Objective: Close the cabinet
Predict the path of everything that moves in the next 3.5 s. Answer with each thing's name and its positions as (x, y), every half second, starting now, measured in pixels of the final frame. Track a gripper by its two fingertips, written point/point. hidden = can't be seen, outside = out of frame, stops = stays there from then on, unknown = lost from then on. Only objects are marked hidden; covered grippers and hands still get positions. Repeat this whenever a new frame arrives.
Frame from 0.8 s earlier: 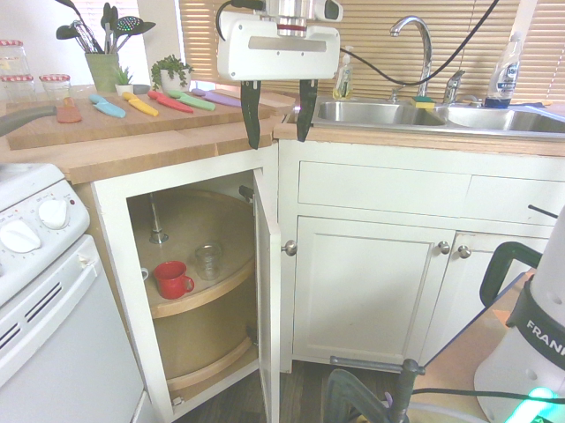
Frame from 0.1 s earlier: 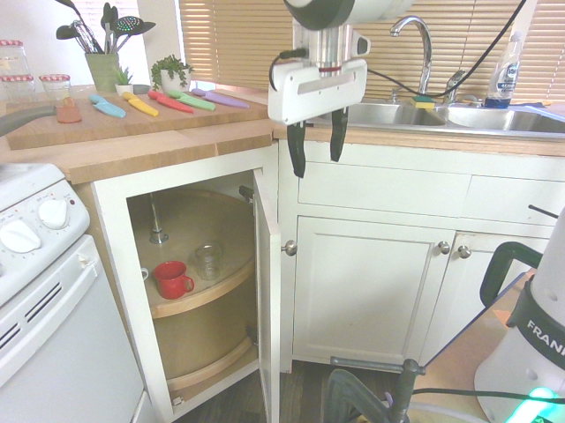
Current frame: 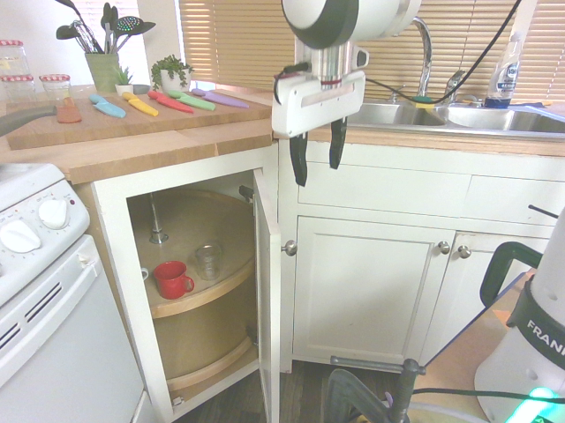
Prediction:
white cabinet door with silver knob: (268, 301) (268, 301) (268, 301) (268, 301) (268, 301) (264, 302) (252, 302) (237, 300)
robot gripper: (302, 186)/(334, 169) (305, 221)/(327, 199) (298, 223)/(316, 203) (298, 221)/(310, 208) (298, 219)/(304, 213) (283, 219)/(286, 217) (257, 221)/(260, 218) (235, 219)/(239, 217)

